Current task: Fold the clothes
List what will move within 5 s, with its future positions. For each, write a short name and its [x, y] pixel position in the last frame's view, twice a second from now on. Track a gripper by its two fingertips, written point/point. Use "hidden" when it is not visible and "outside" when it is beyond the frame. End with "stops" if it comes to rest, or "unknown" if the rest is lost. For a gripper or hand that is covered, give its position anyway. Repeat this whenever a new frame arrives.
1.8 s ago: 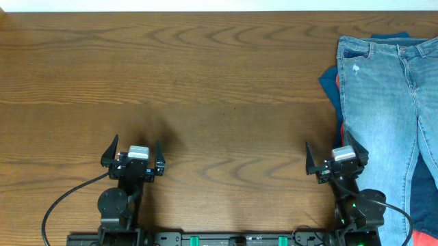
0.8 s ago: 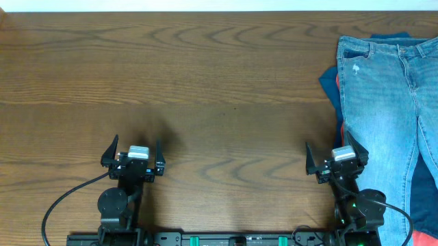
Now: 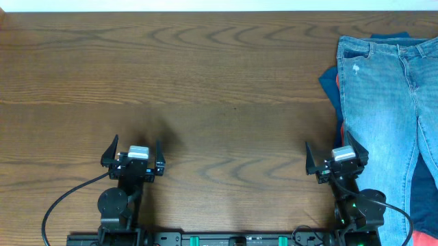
robot's left gripper: [120, 137]/[156, 141] [120, 137]/[156, 141] [120, 137]/[156, 141] [120, 139]/[156, 140] [124, 140]/[158, 139] [123, 133]/[158, 131] [122, 123]/[157, 117] [125, 120]/[160, 113] [130, 134]/[163, 126] stops
robot's right gripper: [307, 143]/[344, 132] [307, 143]/[344, 132] [307, 143]/[344, 132] [307, 143]/[344, 132] [301, 144]/[338, 132] [297, 146]/[331, 133] [291, 122]/[321, 114] [292, 100]/[323, 102] [325, 70]/[353, 78] [332, 89]/[353, 96] [345, 95]/[345, 95]

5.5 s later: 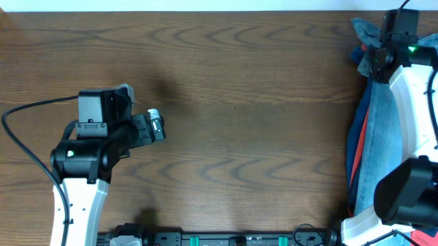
light blue jeans: [400, 126] [388, 128] [388, 128] [388, 128] [388, 128] [388, 128] [389, 128] [396, 128] [348, 143] [294, 141] [283, 140]
robot's left gripper: [127, 127]/[162, 119] [127, 127]/[162, 119] [127, 127]/[162, 119] [127, 127]/[162, 119] [127, 127]/[162, 119] [127, 127]/[162, 118] [127, 127]/[162, 118] [127, 127]/[162, 118] [104, 105]/[145, 96] [65, 104]/[112, 89] [132, 85]/[165, 83]
robot's right gripper: [375, 66]/[379, 67] [339, 81]/[358, 87] [327, 109]/[338, 111] [328, 103]/[342, 106] [338, 91]/[351, 95] [336, 100]/[344, 102] [349, 95]/[349, 95] [374, 76]/[374, 76] [279, 37]/[279, 37] [193, 102]/[216, 89] [285, 61]/[314, 60]

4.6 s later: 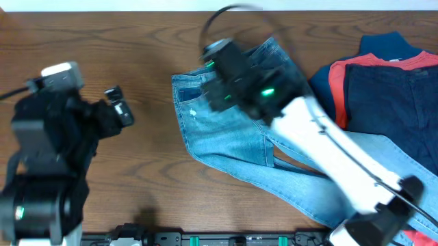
light blue jeans: [283, 140] [283, 140] [283, 140] [272, 139] [168, 132] [137, 130] [137, 130] [137, 125] stops
robot's left gripper: [76, 100]/[122, 88] [141, 85]/[171, 84] [166, 86]/[188, 87] [167, 90]/[168, 90] [28, 108]/[37, 99] [52, 108]/[63, 98] [99, 83]/[117, 76] [101, 82]/[120, 76] [101, 82]/[120, 76] [80, 94]/[108, 86] [70, 98]/[103, 88]
robot's right gripper: [210, 89]/[234, 78] [291, 64]/[320, 65] [293, 72]/[321, 73] [298, 73]/[325, 74] [306, 71]/[335, 74] [286, 95]/[302, 96] [276, 109]/[278, 110] [270, 80]/[270, 80] [306, 64]/[312, 69] [293, 71]/[311, 74] [264, 152]/[282, 149]

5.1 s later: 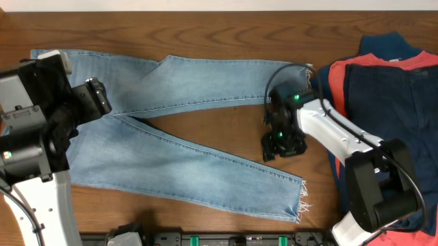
light blue jeans: [138, 124] [138, 124] [139, 124] [157, 118] [164, 115] stops
robot's left gripper: [71, 97]/[103, 87] [73, 97]/[105, 87] [73, 97]/[105, 86] [71, 98]/[104, 87] [29, 140]/[58, 111] [25, 173]/[38, 151] [20, 177]/[28, 163] [28, 170]/[30, 167] stops
robot's right gripper: [265, 160]/[283, 157] [261, 173]/[271, 171] [267, 167]/[267, 167] [295, 122]/[304, 125] [299, 101]/[316, 105] [297, 120]/[313, 126] [294, 144]/[309, 153] [297, 148]/[314, 160] [303, 159]/[313, 168] [297, 167]/[308, 177] [295, 168]/[305, 178]

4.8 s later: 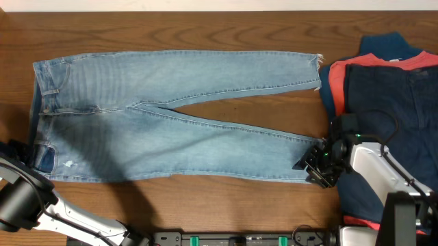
light blue jeans: [164, 117] [164, 117] [164, 116] [158, 115] [161, 119] [169, 127] [165, 129] [157, 128] [149, 126] [148, 126] [155, 123]
robot's left gripper: [28, 169]/[29, 169] [28, 169]/[29, 169] [29, 170]/[29, 169] [26, 172]/[27, 171] outside outside outside outside outside outside outside
robot's right gripper: [294, 167]/[306, 178] [300, 179]/[311, 189] [305, 169]/[308, 172] [317, 158]/[317, 158] [343, 123]/[343, 123] [351, 106]/[351, 106] [362, 98]/[362, 98] [336, 60]/[336, 60] [297, 49]/[297, 49] [295, 54]/[295, 54] [300, 58]/[300, 58]

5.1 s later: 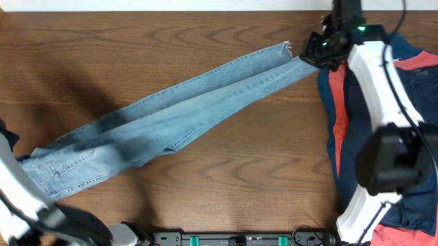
light blue jeans: [157, 122] [158, 122] [158, 122] [158, 121] [160, 120] [166, 118] [165, 118] [161, 118] [159, 120] [157, 120] [156, 122]
robot's left gripper: outside outside [14, 186]/[14, 185] [22, 185]/[23, 184] outside [12, 205]/[13, 204] [27, 199]/[28, 198] [32, 197]/[33, 196] [27, 198]/[29, 196] [17, 207]/[33, 186] [24, 191]/[34, 177]
robot's right gripper: [304, 56]/[304, 56] [330, 41]/[330, 41] [311, 44]/[311, 44] [295, 50]/[295, 50] [323, 34]/[323, 34] [331, 33]/[331, 33] [323, 34]/[323, 34] [299, 40]/[299, 40] [274, 30]/[297, 40] [282, 54]/[308, 59] [282, 54]/[308, 59]

